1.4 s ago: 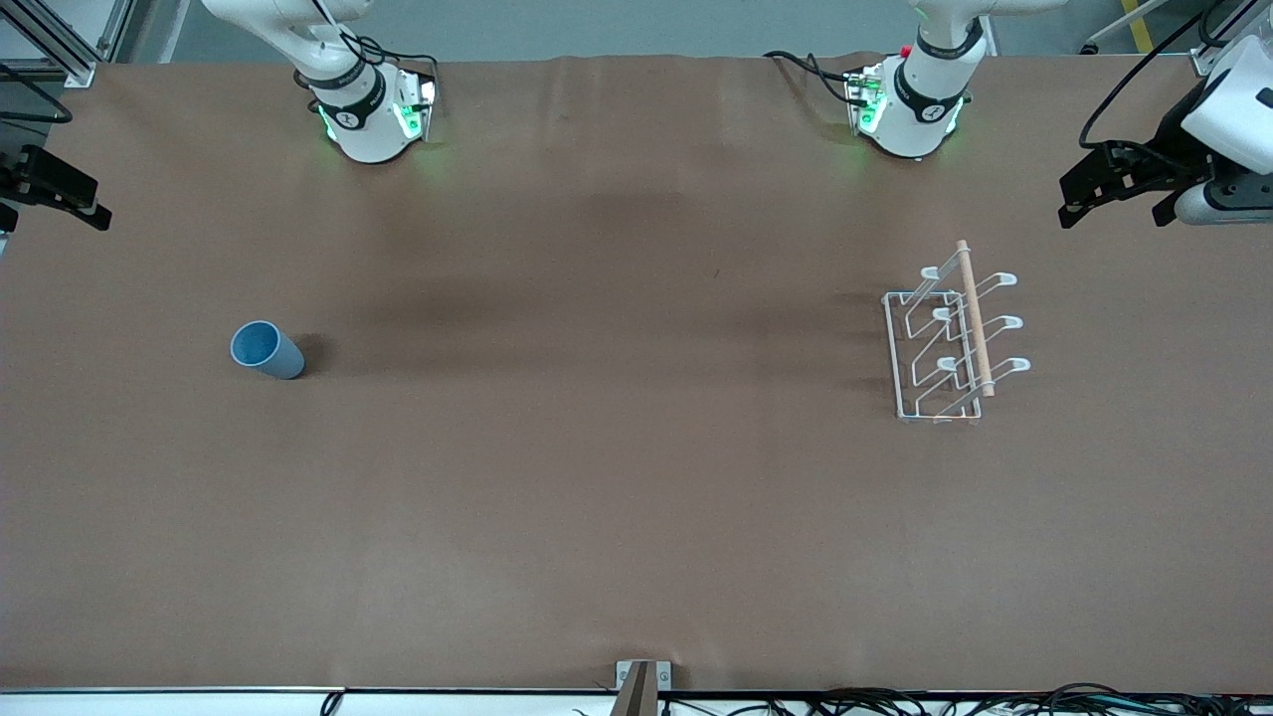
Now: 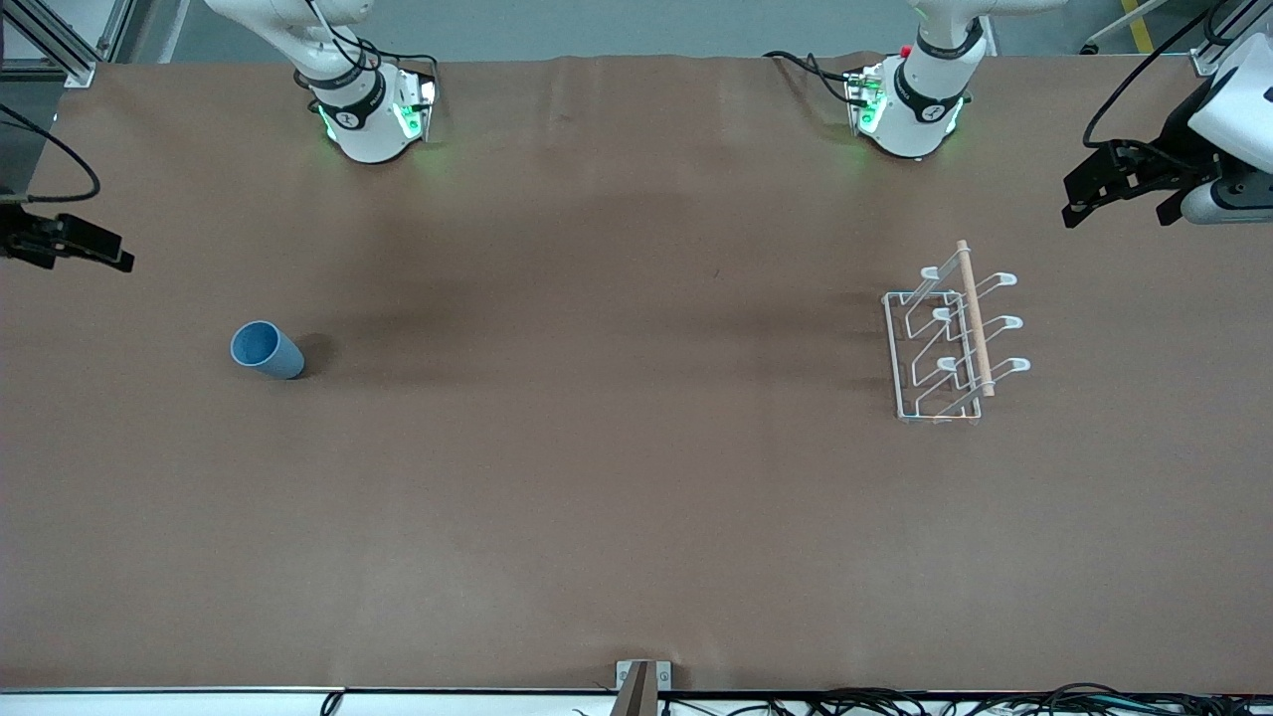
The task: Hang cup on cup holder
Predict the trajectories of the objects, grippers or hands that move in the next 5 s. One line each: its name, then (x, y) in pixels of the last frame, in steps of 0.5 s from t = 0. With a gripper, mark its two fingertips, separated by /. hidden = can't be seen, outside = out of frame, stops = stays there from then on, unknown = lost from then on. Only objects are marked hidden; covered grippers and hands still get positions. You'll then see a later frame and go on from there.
blue cup: (267, 350) (267, 350) (267, 350) (283, 349) (317, 347) (352, 345) (445, 330) (532, 326) (571, 325) (594, 320) (617, 315)
robot's left gripper: (1071, 221)/(1159, 218) (1069, 224)/(1156, 222) (1067, 226)/(1155, 223) (1068, 226)/(1155, 223) (1069, 226)/(1157, 223) (1072, 228)/(1159, 224) (1069, 229)/(1156, 225) (956, 225)/(1040, 239) (765, 212)/(842, 249) (647, 244)/(707, 300) (639, 264)/(681, 327)
robot's right gripper: (55, 262)/(128, 265) (135, 313)/(193, 310) (193, 334)/(244, 332) (234, 352)/(261, 352) (256, 356)/(258, 356) (303, 355)/(305, 355) (437, 340)/(440, 340) (522, 330)/(523, 329) (580, 345)/(582, 345) (609, 328)/(610, 327) (612, 319)/(614, 319)

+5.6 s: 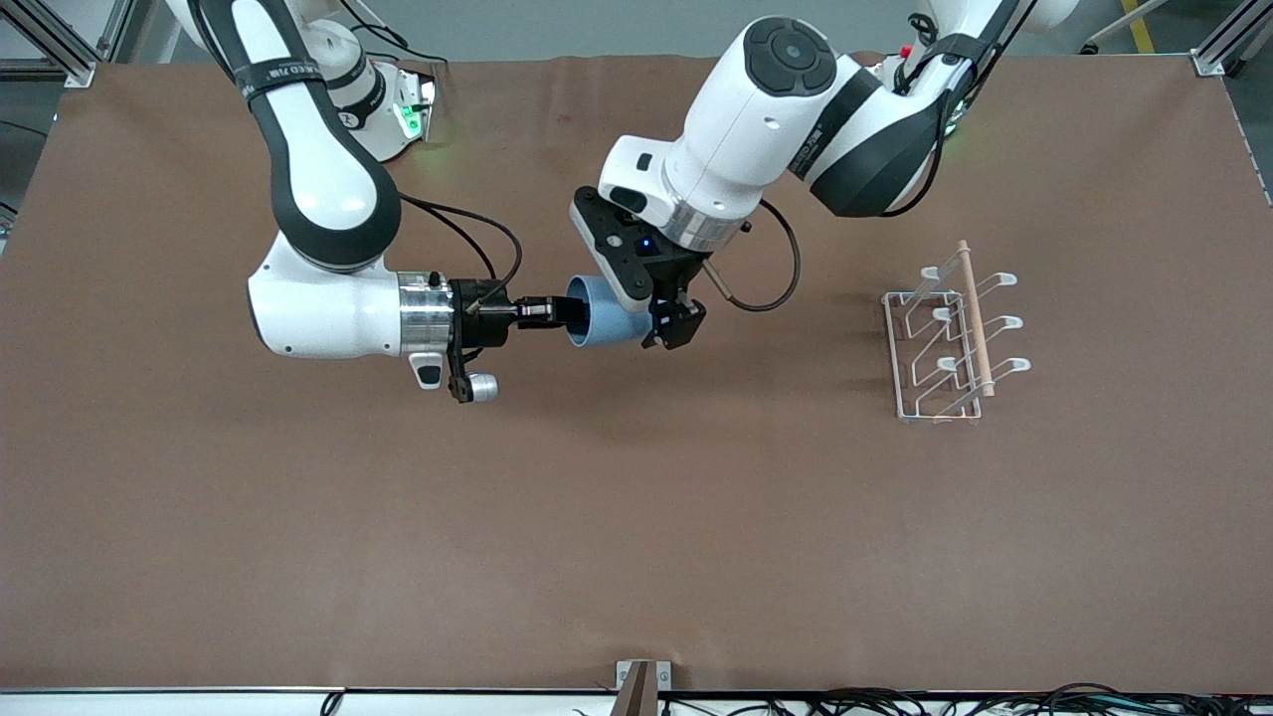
blue cup: (617, 312) (615, 312) (614, 315) (655, 330) (747, 344) (853, 337) (924, 340) (976, 346) (964, 351) (957, 357) (947, 363)
robot's left gripper: (611, 281)/(647, 343) (603, 293)/(636, 351) (607, 303)/(632, 352) (647, 311)/(671, 358) (758, 323)/(787, 365) (874, 311)/(903, 351) (940, 323)/(960, 364) (994, 330)/(1013, 372) (983, 330)/(998, 373) (980, 333)/(992, 376) (977, 337)/(991, 384)
robot's right gripper: (611, 312)/(613, 311) (611, 313)/(612, 313) (611, 317)/(613, 317) (598, 325)/(607, 324) (482, 354)/(519, 354) (313, 375)/(368, 373) (193, 373)/(258, 373) (93, 343)/(165, 346) (19, 312)/(103, 315) (6, 251)/(92, 253) (9, 243)/(92, 245)

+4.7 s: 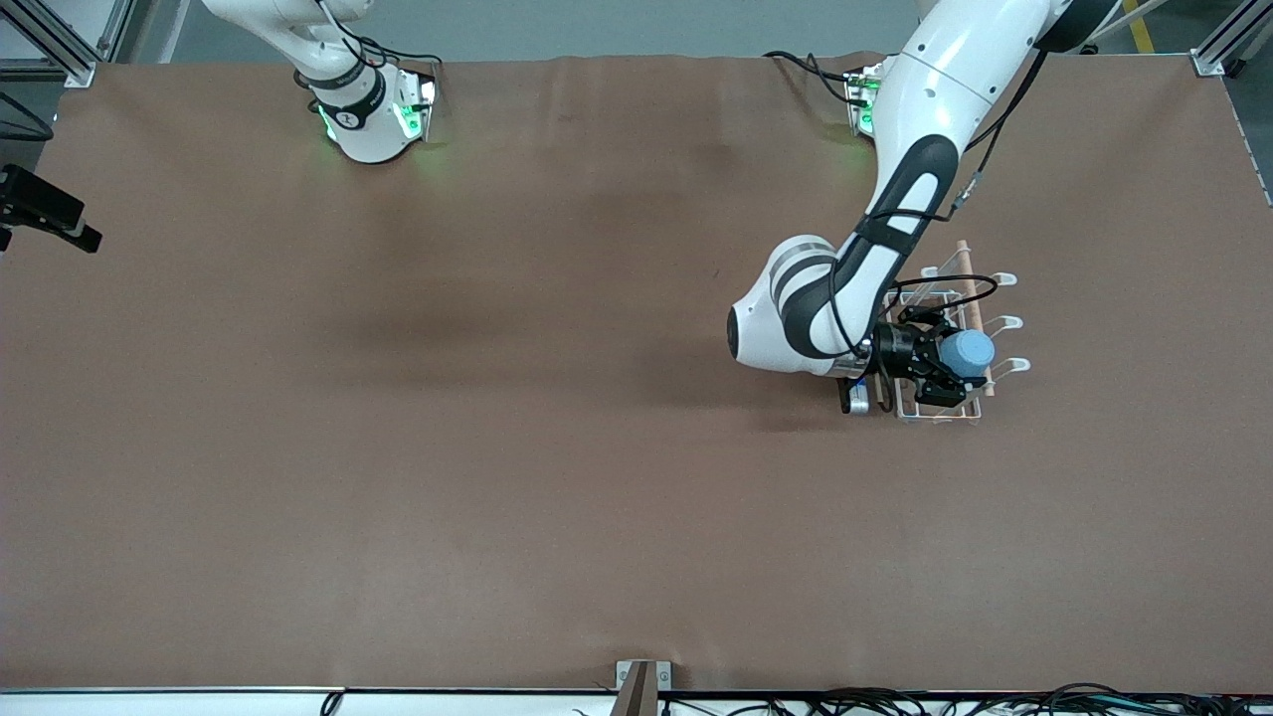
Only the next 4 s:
blue cup: (955, 360) (941, 366) (927, 372) stops
robot's left gripper: (980, 338)/(992, 380) (973, 336)/(990, 387) (960, 341)/(997, 388) (978, 334)/(1052, 364) (1024, 306)/(1120, 315) (1080, 258)/(1184, 258) (1085, 239)/(1176, 240) (1051, 211)/(1138, 212) (1045, 210)/(1133, 212)

